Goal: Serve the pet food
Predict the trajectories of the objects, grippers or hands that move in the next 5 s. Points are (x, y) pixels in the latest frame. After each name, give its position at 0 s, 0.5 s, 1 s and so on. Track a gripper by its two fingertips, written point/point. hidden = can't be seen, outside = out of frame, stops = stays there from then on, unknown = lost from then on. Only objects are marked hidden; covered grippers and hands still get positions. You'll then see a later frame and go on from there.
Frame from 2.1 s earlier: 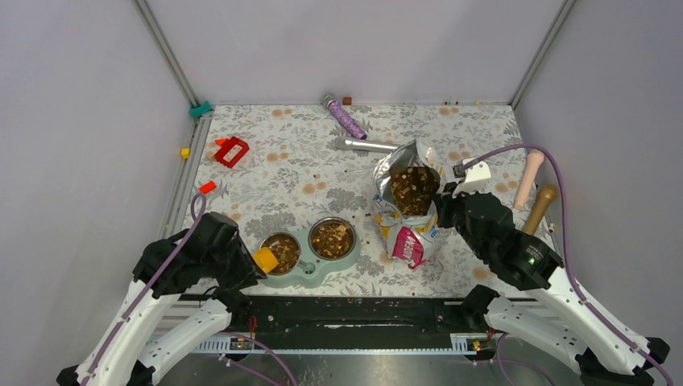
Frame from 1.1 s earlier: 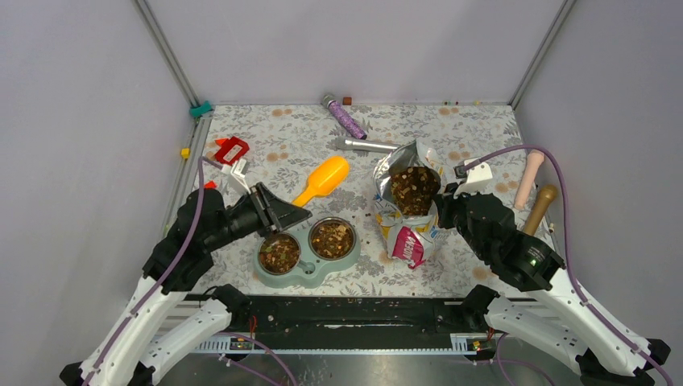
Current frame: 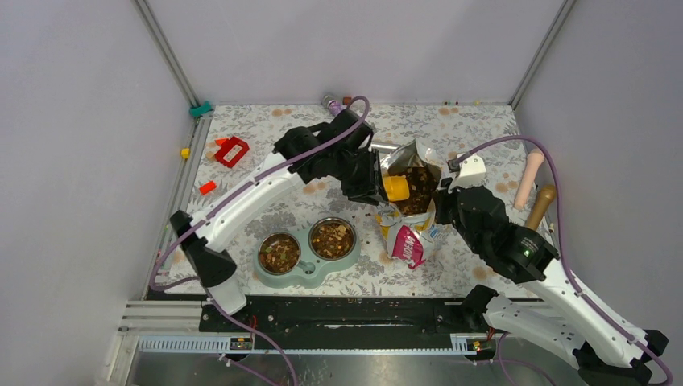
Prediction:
orange plastic scoop: (394, 189) hidden (403, 196) (409, 194) (411, 190) (405, 187) (403, 184) (408, 183) (402, 187) (388, 188) (364, 202)
robot's left gripper: (378, 201)/(386, 200) (390, 204)/(398, 203) (400, 212)/(407, 210) (406, 213)/(411, 211) (399, 215)/(404, 213) (388, 217)/(392, 215) (385, 214)/(389, 212) (388, 215)/(390, 213) (382, 223)/(384, 220) (368, 225)/(368, 224) (343, 233)/(344, 232)

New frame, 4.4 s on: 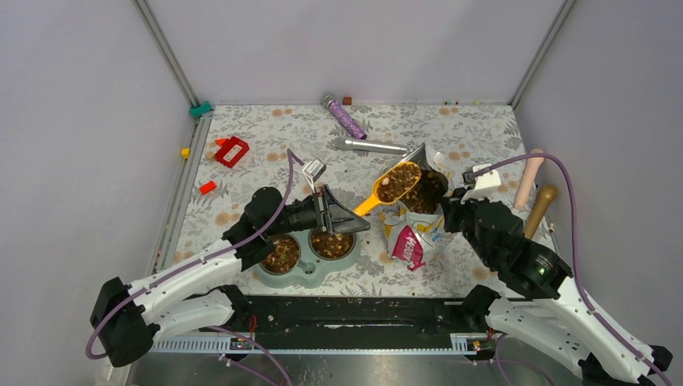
orange plastic scoop: (391, 187) (367, 200) (343, 213) (319, 227) (318, 240) stops
robot's left gripper: (369, 225)/(370, 223) (347, 233)/(348, 231) (321, 244)/(322, 242) (310, 260)/(313, 258) (309, 269)/(313, 266) (310, 273)/(315, 269) (309, 271)/(315, 268) (309, 272)/(315, 269) (314, 269)/(320, 265) (311, 267)/(317, 264) (309, 269)/(315, 265)

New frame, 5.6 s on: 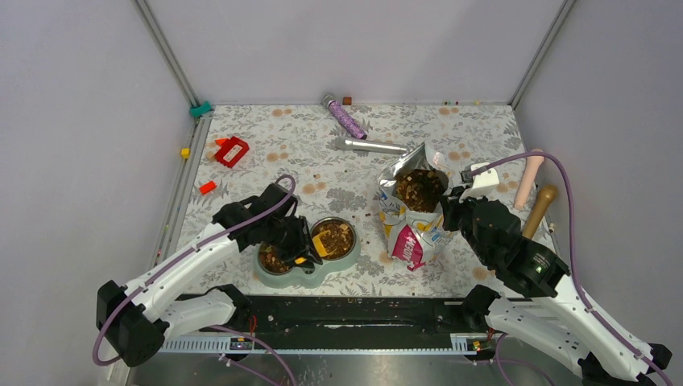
orange plastic scoop: (323, 243) (319, 242) (319, 241) (318, 241) (310, 243) (305, 235) (318, 210) (331, 185) (322, 175) (300, 171) (297, 176)
robot's left gripper: (314, 265)/(321, 262) (307, 265)/(314, 262) (306, 263)/(313, 260) (308, 261)/(315, 258) (299, 263)/(306, 261) (293, 259)/(301, 257) (293, 256)/(300, 254) (319, 215)/(325, 213) (319, 194)/(323, 191) (294, 194)/(298, 191) (296, 204)/(304, 198)

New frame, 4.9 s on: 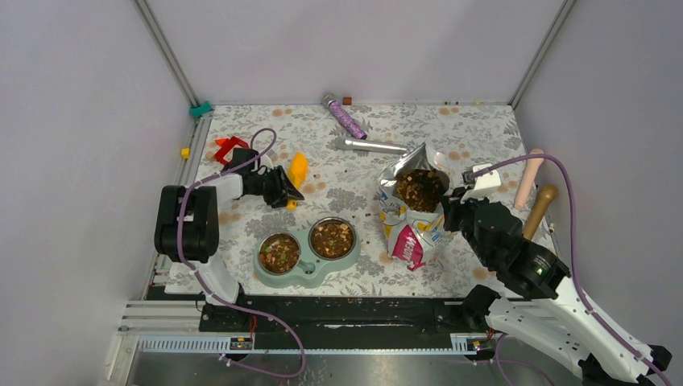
foil pet food bag: (413, 205) (413, 205) (413, 205) (417, 206) (422, 212) (426, 214) (434, 215) (435, 210) (436, 215) (433, 212) (427, 209)
robot's left gripper: (297, 202)/(303, 197) (284, 211)/(304, 197) (325, 158)/(350, 158) (368, 203)/(396, 215) (390, 213)/(420, 230) (393, 216)/(420, 225) (415, 219)/(435, 228) (422, 248)/(442, 262) (419, 221)/(445, 233) (441, 220)/(444, 221) (391, 215)/(393, 216)
robot's right gripper: (442, 196)/(442, 196) (442, 195)/(442, 195) (442, 196)/(442, 196) (427, 174)/(464, 169) (420, 157)/(458, 143) (419, 162)/(450, 148) (423, 172)/(451, 165) (434, 173)/(464, 166) (431, 176)/(456, 166) (443, 162)/(450, 161) (473, 163)/(473, 163)

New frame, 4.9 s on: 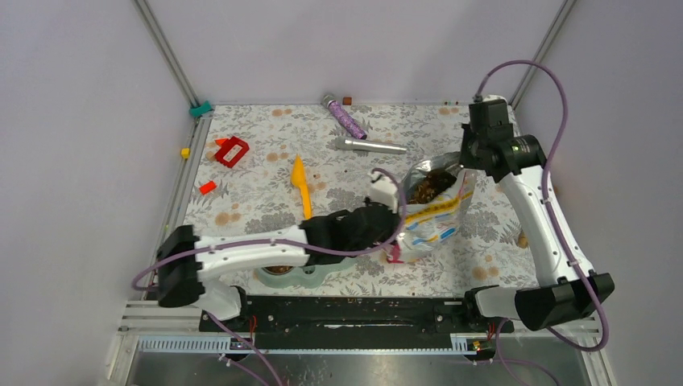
foil pet food bag: (430, 208) (418, 209) (415, 206) (413, 206) (412, 208) (411, 209) (412, 211) (411, 218) (405, 226) stops
pale green double pet bowl: (307, 253) (307, 253) (307, 253) (307, 253) (307, 253) (307, 253) (307, 253) (304, 254) (297, 258) stops
robot's left gripper: (400, 218)/(401, 218) (375, 198)/(377, 199) (375, 200)/(376, 201) (369, 203)/(370, 204) (370, 207)/(371, 208) (366, 196)/(381, 216) (380, 194)/(384, 204) (368, 205)/(369, 206) (360, 211)/(360, 212) (360, 213)/(360, 213) (356, 215)/(356, 216)
robot's right gripper: (469, 159)/(469, 159) (474, 186)/(479, 188) (434, 190)/(457, 163) (447, 199)/(458, 160) (455, 210)/(459, 173) (455, 187)/(455, 182) (458, 188)/(458, 188) (467, 190)/(467, 190) (464, 205)/(464, 205) (454, 217)/(453, 197) (448, 207)/(448, 207)

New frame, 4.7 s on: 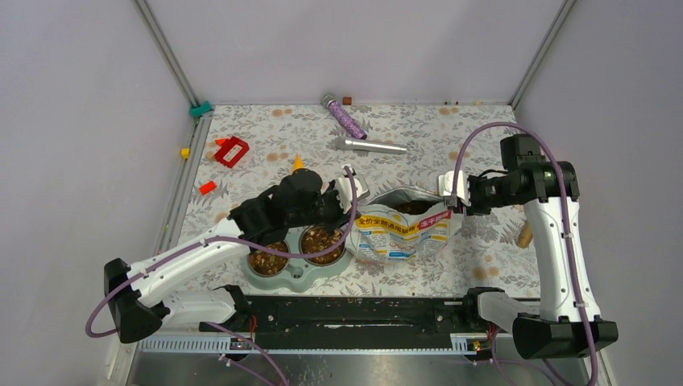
foil pet food bag: (403, 225) (398, 230) (393, 235) (390, 238) stops
pale green double pet bowl: (296, 258) (291, 261) (286, 264) stops
robot's left gripper: (359, 213)/(360, 214) (349, 221)/(349, 222) (348, 233)/(348, 234) (348, 235)/(348, 236) (346, 235)/(346, 236) (346, 236)/(346, 237) (345, 237)/(345, 238) (345, 237)/(345, 238) (345, 237)/(345, 238) (345, 237)/(345, 238) (357, 227)/(359, 245)
robot's right gripper: (448, 208)/(448, 200) (446, 204)/(446, 204) (442, 211)/(442, 207) (433, 221)/(430, 209) (428, 220)/(426, 205) (419, 215)/(419, 215) (418, 226)/(414, 208) (408, 224)/(406, 216) (406, 225)/(404, 216) (396, 230)/(394, 223) (393, 222)/(393, 222)

